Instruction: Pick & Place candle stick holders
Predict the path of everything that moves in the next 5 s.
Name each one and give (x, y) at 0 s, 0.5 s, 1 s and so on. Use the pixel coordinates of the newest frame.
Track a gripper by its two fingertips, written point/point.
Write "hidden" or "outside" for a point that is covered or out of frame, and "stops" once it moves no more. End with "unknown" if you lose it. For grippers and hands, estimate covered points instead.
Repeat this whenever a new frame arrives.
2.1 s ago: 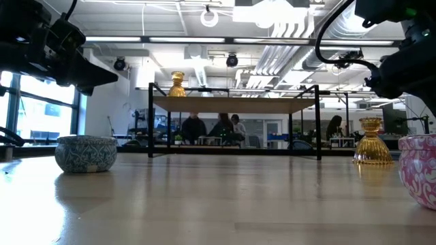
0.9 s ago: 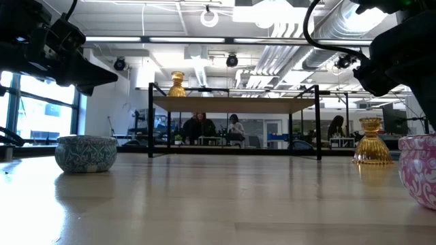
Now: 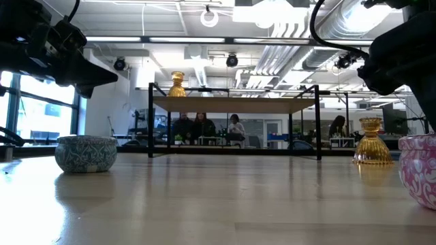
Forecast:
robot's right gripper: outside (427, 129)/outside (424, 127)/outside (422, 127)/outside (411, 126)/outside (426, 150)/outside (429, 150)/outside (429, 149)/outside outside outside (395, 143)/(417, 156)

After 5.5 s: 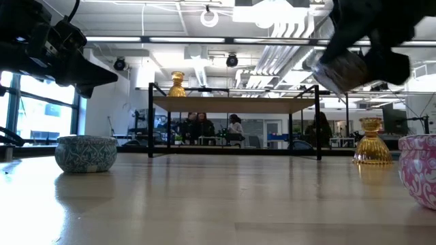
small patterned round tin: (341, 72) (290, 27) (275, 23) (271, 51) (272, 78) (273, 85) (275, 91) (276, 96) stops
robot's right gripper: (324, 62)/(336, 89) (275, 5)/(282, 25) (265, 9)/(274, 18) (264, 57)/(275, 61) (265, 82)/(277, 85) (266, 92)/(278, 94) (267, 93)/(279, 96) (270, 102)/(282, 103) (268, 101)/(283, 103) (269, 102)/(282, 101) (260, 88)/(273, 86)

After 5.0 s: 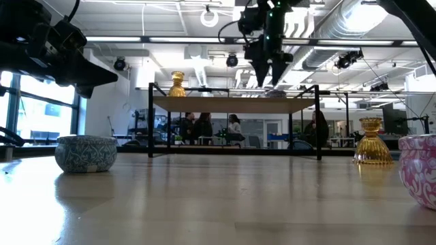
robot's left gripper: (115, 83)/(115, 83) (115, 83)/(115, 83) (115, 83)/(115, 83) (119, 70)/(119, 70) (120, 56)/(119, 56) (117, 42)/(117, 41) (115, 46)/(113, 43) (121, 61)/(109, 43) (116, 21)/outside outside outside
robot's right gripper: (260, 88)/(273, 86) (241, 57)/(255, 57) (225, 21)/(236, 25) outside outside outside outside outside outside outside outside

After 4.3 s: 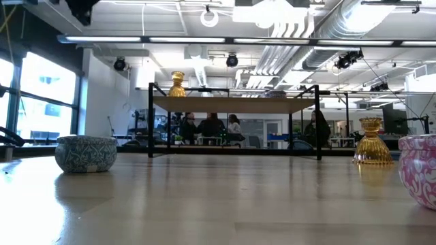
robot's left gripper: outside outside (108, 1)/outside (90, 5)/outside outside outside outside outside outside outside outside
robot's right gripper: outside outside outside outside outside outside/(348, 3) outside/(348, 6) outside/(348, 17) outside/(346, 12) outside/(346, 8) outside/(346, 7)

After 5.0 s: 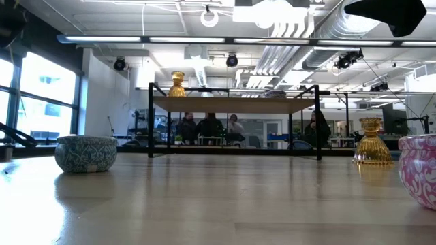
gold glass candlestick holder: hidden hidden hidden hidden hidden (0, 113) hidden hidden (200, 6) (208, 33) (207, 52)
robot's left gripper: outside outside outside outside outside outside outside outside outside (209, 23)/(207, 21) (209, 50)/(209, 49)
robot's right gripper: outside/(346, 7) outside/(346, 8) outside/(346, 8) outside/(346, 7) outside/(347, 7) outside/(347, 7) outside/(348, 5) outside/(348, 2) outside/(349, 1) outside/(345, 3) outside/(334, 16)

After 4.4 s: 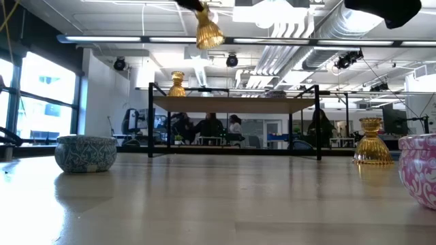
gold glass candlestick holder: (208, 29) (207, 48) (207, 66) (206, 85) stops
robot's left gripper: (206, 14)/(203, 11) (210, 47)/(210, 46) (209, 68)/(210, 67) (208, 76)/(208, 74) (210, 82)/(211, 81) (210, 84)/(211, 82) (222, 64)/(224, 62) (216, 16)/(211, 6) outside (165, 11)/outside (151, 58)/(123, 30)
robot's right gripper: outside/(347, 2) outside/(336, 14) outside/(327, 25) outside/(325, 27) outside/(326, 28) outside/(327, 29) outside/(327, 29) (356, 1)/(328, 34) outside/(329, 35) outside/(330, 35) outside/(329, 37)

